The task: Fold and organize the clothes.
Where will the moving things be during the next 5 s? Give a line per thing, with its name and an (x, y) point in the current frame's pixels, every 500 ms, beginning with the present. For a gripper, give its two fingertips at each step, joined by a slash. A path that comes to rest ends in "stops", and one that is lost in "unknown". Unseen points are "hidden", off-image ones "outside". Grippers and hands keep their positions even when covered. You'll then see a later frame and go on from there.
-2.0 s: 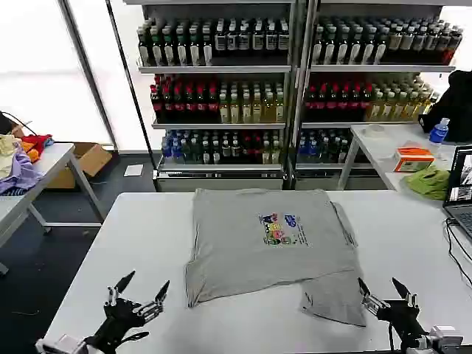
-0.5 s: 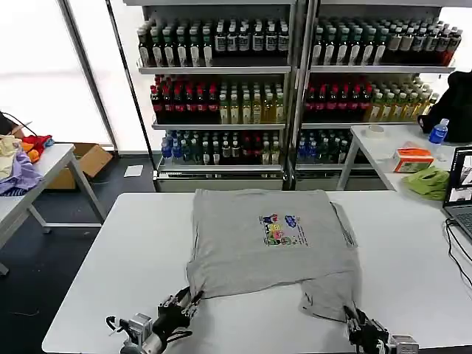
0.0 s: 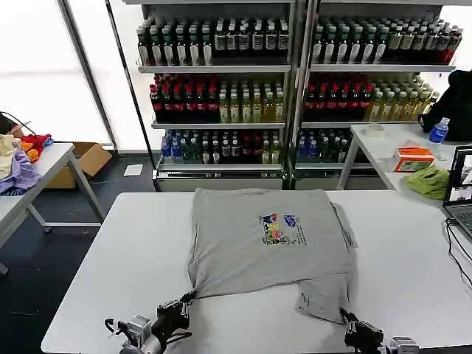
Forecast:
gray printed polo shirt: (271, 244) (262, 250) (249, 261) (249, 253) (249, 243) (248, 240) (248, 240) (248, 241) (249, 242) (248, 256) (242, 275)
robot's left gripper: (195, 291)/(195, 291) (175, 299)/(175, 300) (158, 313)/(159, 313) (163, 289)/(163, 289) (153, 260)/(176, 267) (146, 241)/(168, 247) (159, 270)/(170, 273) (170, 281)/(170, 281) (170, 284)/(170, 284) (162, 297)/(162, 297) (127, 319)/(155, 327)
robot's right gripper: (340, 304)/(340, 304) (337, 325)/(337, 325) (324, 301)/(324, 301) (332, 250)/(332, 250) (307, 233)/(331, 233) (302, 236)/(325, 234) (321, 261)/(321, 261) (321, 267)/(321, 267) (324, 270)/(324, 270) (330, 293)/(330, 293) (322, 307)/(350, 303)

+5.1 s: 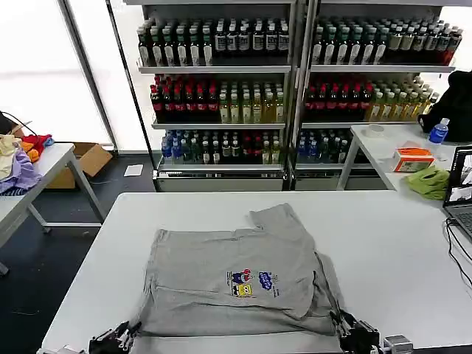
gray printed polo shirt: (240, 280) (240, 280) (240, 280) (240, 280) (240, 280) (240, 280) (240, 279) (240, 280) (240, 296) stops
robot's left gripper: (122, 317)/(150, 326) (114, 281)/(141, 289) (140, 245)/(161, 253) (154, 227)/(173, 234) (162, 233)/(162, 233) (170, 236)/(170, 236) (167, 224)/(167, 224) (166, 233)/(167, 234) (152, 271)/(159, 274) (130, 283)/(154, 293) (132, 292)/(160, 297)
robot's right gripper: (326, 298)/(354, 294) (320, 233)/(344, 229) (298, 210)/(318, 207) (283, 206)/(301, 204) (282, 206)/(282, 206) (280, 206)/(280, 206) (289, 197)/(289, 197) (314, 217)/(314, 217) (318, 263)/(320, 263) (322, 264)/(345, 263) (333, 252)/(359, 247)

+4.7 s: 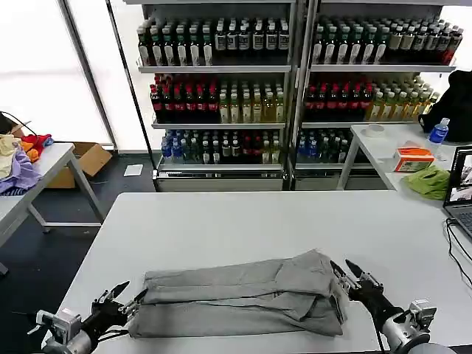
gray printed polo shirt: (241, 299) (241, 299) (241, 299) (238, 298) (185, 293) (150, 289) (168, 289) (182, 290) (187, 291) stops
robot's left gripper: (128, 283)/(153, 292) (135, 291)/(160, 293) (156, 297)/(156, 297) (155, 290)/(155, 290) (95, 273)/(96, 273) (59, 251)/(60, 250) (144, 246)/(144, 246) (196, 268)/(197, 268) (208, 271)/(233, 275) (199, 259)/(224, 261) (145, 261)/(171, 260)
robot's right gripper: (329, 255)/(354, 252) (334, 251)/(360, 245) (334, 249)/(360, 243) (337, 247)/(364, 241) (336, 243)/(362, 238) (337, 241)/(363, 236) (342, 242)/(369, 238) (339, 245)/(365, 241) (331, 251)/(357, 246) (325, 251)/(351, 246) (322, 254)/(347, 249)

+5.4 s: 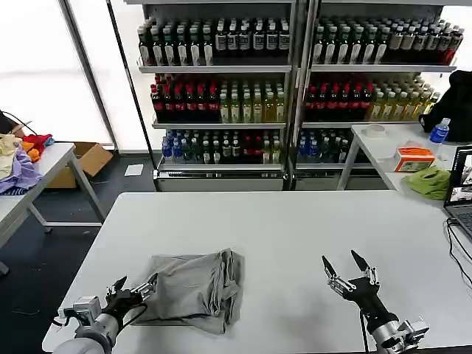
gray printed polo shirt: (190, 291) (191, 291) (189, 290) (158, 286) (99, 276) (132, 277) (188, 280) (221, 282) (220, 282) (240, 280) (262, 277)
robot's left gripper: (132, 275)/(157, 273) (154, 284)/(154, 284) (162, 285)/(163, 285) (123, 276)/(124, 276) (52, 253)/(53, 252) (132, 235)/(132, 235) (226, 250)/(245, 243) (225, 235)/(243, 230) (171, 225)/(191, 220) (152, 224)/(172, 218) (149, 223)/(169, 217)
robot's right gripper: (323, 253)/(348, 248) (325, 254)/(350, 250) (326, 253)/(351, 250) (329, 251)/(354, 247) (330, 249)/(355, 246) (336, 249)/(362, 246) (324, 252)/(350, 250) (287, 267)/(311, 266) (259, 280)/(259, 280) (269, 283)/(269, 283) (299, 270)/(321, 267)

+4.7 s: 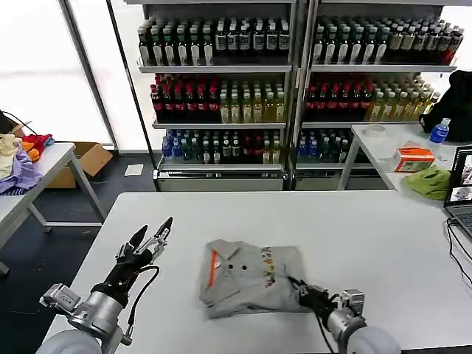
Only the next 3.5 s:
gray printed polo shirt: (254, 279) (267, 276) (275, 274) stops
robot's left gripper: (150, 225)/(171, 218) (146, 223)/(167, 217) (146, 224)/(166, 217) (143, 228)/(163, 221) (142, 229)/(162, 223) (138, 234)/(162, 230) (138, 234)/(167, 237) (142, 239)/(172, 245)
robot's right gripper: (289, 277)/(289, 277) (306, 257)/(330, 254) (293, 236)/(318, 231) (261, 260)/(285, 255) (307, 226)/(333, 224) (372, 223)/(400, 223) (369, 238)/(397, 238) (352, 245)/(378, 243)

